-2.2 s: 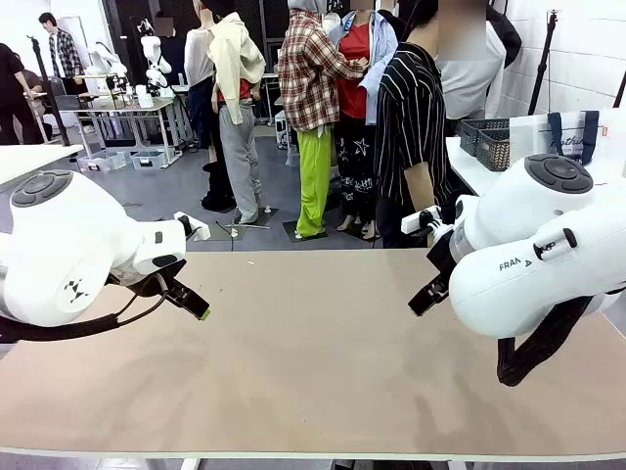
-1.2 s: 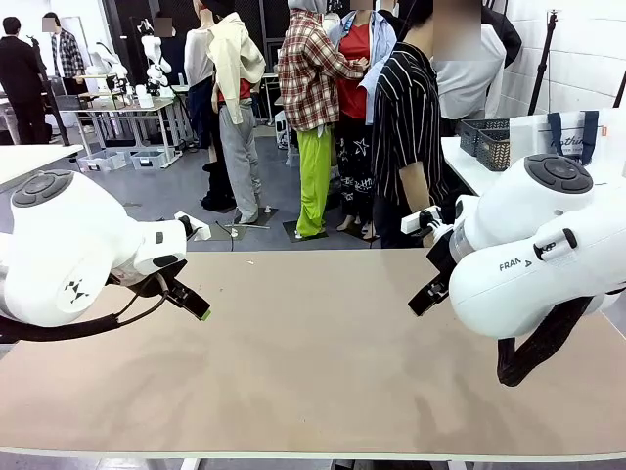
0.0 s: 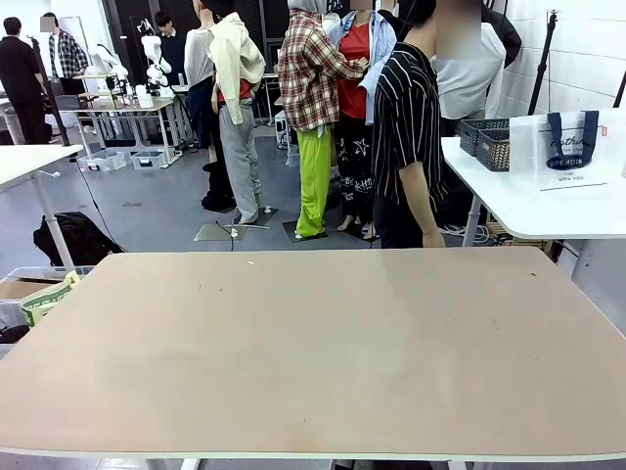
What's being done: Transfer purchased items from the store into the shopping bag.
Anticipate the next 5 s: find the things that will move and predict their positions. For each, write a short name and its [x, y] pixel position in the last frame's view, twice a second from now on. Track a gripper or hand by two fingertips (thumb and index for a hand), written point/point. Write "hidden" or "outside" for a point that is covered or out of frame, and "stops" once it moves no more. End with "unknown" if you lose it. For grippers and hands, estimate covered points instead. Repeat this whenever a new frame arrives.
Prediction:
white shopping bag with navy handles: [567, 151] [567, 151] [567, 151] [569, 151] [567, 146] [529, 129] [468, 122] [402, 131] [329, 153] [292, 186] [271, 223]
hand on the left: [444, 255]/[438, 264] [448, 244]/[442, 254] [453, 233]/[446, 243] [494, 164]/[498, 172] [523, 143]/[537, 146] [480, 130]/[494, 134] [412, 131]/[425, 135] [351, 140]/[360, 145] [305, 147]/[310, 153] outside [288, 188]/[277, 191]
hand on the right: outside outside outside outside outside outside [425, 221]/[429, 227] [408, 230]/[412, 238] [397, 241]/[401, 250] [397, 251]/[403, 259] outside

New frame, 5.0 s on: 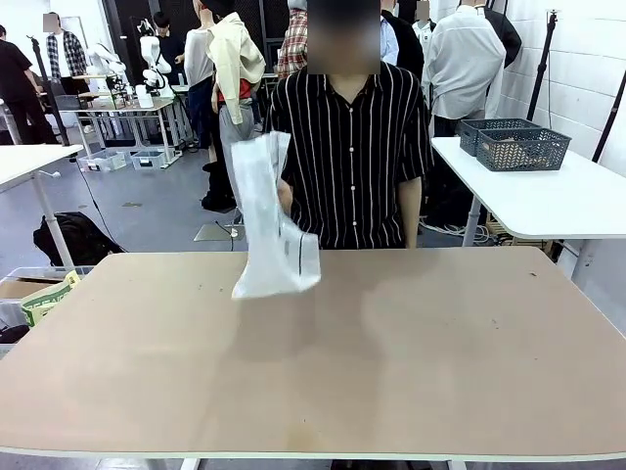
white shopping bag with navy handles: [271, 223] [274, 287] stops
hand on the left: [288, 188]/[277, 191] outside outside outside outside outside outside [371, 248]/[367, 259] [398, 214]/[402, 224] outside [521, 146]/[528, 152]
hand on the right: outside outside outside outside outside outside [387, 249]/[392, 258] [379, 236]/[382, 244] outside outside outside
robot's left gripper: outside outside outside outside [16, 200]/outside [127, 164]/[81, 163] [147, 160]/[103, 160] [247, 148]/[211, 150] [260, 160]/[224, 162] [289, 178]/[254, 178] [309, 188]/[274, 189]
robot's right gripper: outside outside outside outside outside [532, 200]/[483, 193] [526, 196]/[477, 190] [425, 187]/[379, 178] [409, 191]/[361, 183] [365, 205]/[315, 193] [344, 225]/[295, 214]

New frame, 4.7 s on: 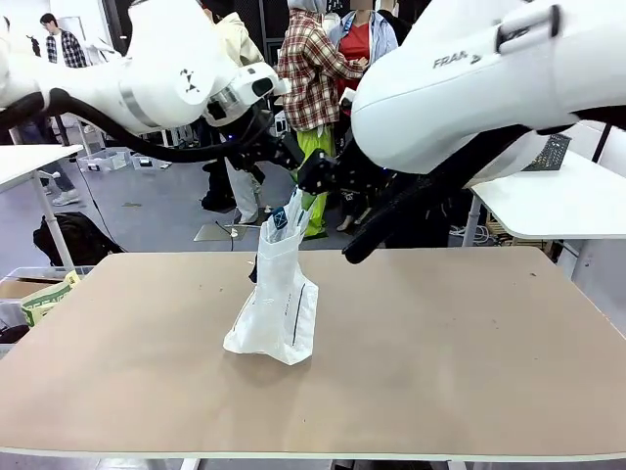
white shopping bag with navy handles: [277, 288] [277, 288] [276, 289] [276, 288] [276, 283] [277, 275] [271, 264] [265, 269] [261, 261] [255, 261] [253, 264]
dark gray plastic basket: [523, 150] [523, 150] [523, 150] [517, 149] [507, 144] [496, 147] [480, 155] [456, 169] [434, 196] [426, 218] [423, 240]
brown spiral notebook: hidden hidden hidden hidden hidden hidden hidden hidden [424, 195] [424, 204] [417, 226]
robot's left gripper: [299, 181]/[264, 182] [305, 195]/[270, 194] [298, 200]/[263, 198] [296, 208]/[264, 206] [291, 212]/[275, 211] [275, 209]/[274, 209] [224, 200]/[224, 200] [211, 221]/[211, 221] [207, 221]/[207, 221] [175, 229]/[175, 229] [176, 232]/[176, 232]
robot's right gripper: [356, 216]/[306, 204] [340, 227]/[291, 215] [340, 233]/[292, 220] [334, 239]/[295, 230] [312, 237]/[299, 234] [312, 235]/[311, 234] [333, 234]/[333, 234] [318, 247]/[317, 247] [322, 250]/[322, 250] [329, 247]/[328, 247] [326, 254]/[326, 254]

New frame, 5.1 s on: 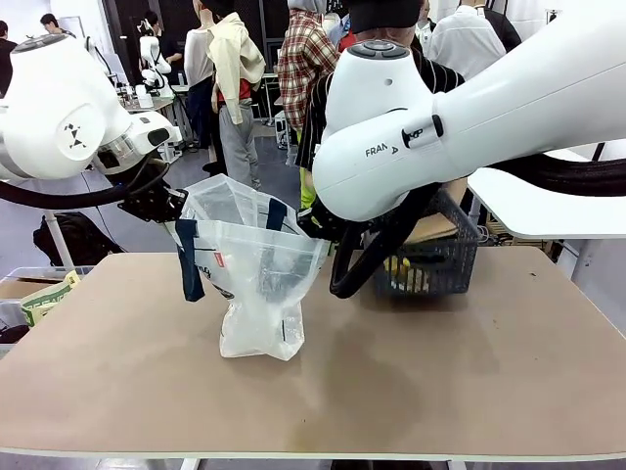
dark gray plastic basket: [423, 245] [420, 275] stops
brown spiral notebook: [416, 231] [409, 262] [410, 262] [410, 262] [410, 262] [410, 262] [410, 260] [386, 199] [335, 149] [282, 111] [247, 151]
yellow tape measure: [396, 265] [393, 299] stops
hand on the left: outside [362, 245]/[358, 262] [362, 245]/[358, 262] [362, 245]/[358, 262] [362, 245]/[358, 262] [362, 247]/[358, 264] [403, 260]/[411, 281] [372, 185]/[369, 189] [308, 127]/[307, 118] [265, 88]/[268, 85] [235, 117]/[241, 127]
hand on the right: [448, 197]/[459, 209] [443, 219]/[456, 236] [435, 215]/[443, 223] [433, 213]/[442, 215] [433, 213]/[442, 215] [433, 213]/[443, 216] [433, 215]/[442, 219] outside [436, 217]/[444, 227] stops

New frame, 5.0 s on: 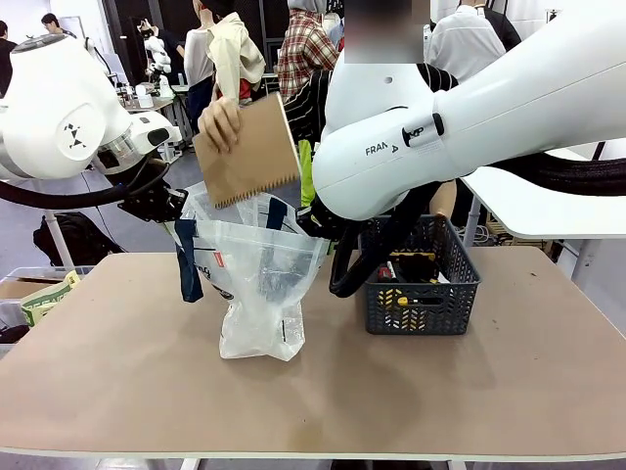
brown spiral notebook: [247, 151] [252, 232] hidden hidden hidden hidden hidden hidden hidden hidden hidden
black rectangular item: [416, 268] [416, 268] [416, 268] [416, 268] [416, 268] [416, 268] [416, 268] [416, 268] [418, 255] [394, 220] [311, 173]
small red and silver stationery item: [386, 273] [386, 273] [386, 273] [386, 273] [386, 273] [386, 273] hidden [399, 269] [397, 269] hidden [251, 174]
hand on the left: [235, 117]/[241, 127] [251, 197]/[247, 209] [261, 215]/[254, 227] [270, 224]/[262, 236] [277, 186]/[268, 201] [390, 215]/[381, 228] [397, 274]/[390, 288] [429, 258]/[416, 274] [432, 243]/[415, 262] [404, 208]/[385, 224] [322, 174]/[297, 186]

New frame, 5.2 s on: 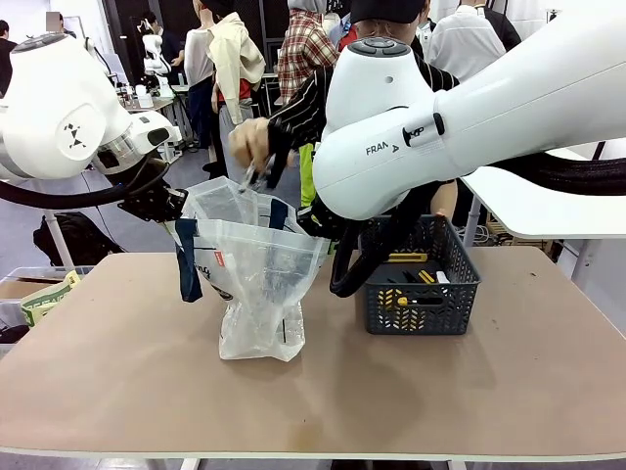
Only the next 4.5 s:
black rectangular item: [278, 155] [253, 233] hidden hidden hidden hidden hidden hidden hidden hidden
yellow tape measure: [394, 299] [394, 299] [394, 299] [394, 299] [398, 299] [399, 299] hidden hidden [290, 183] [254, 199]
black pens: [411, 285] [411, 285] [411, 285] [411, 285] [419, 291] [421, 293] hidden hidden [284, 137] [254, 148]
hand on the left: [290, 160]/[262, 170] [268, 217]/[240, 232] [346, 242]/[324, 258] [424, 267]/[409, 284] [441, 277]/[427, 290] [435, 279]/[426, 292] outside outside [270, 133]/[264, 145] [247, 139]/[233, 151]

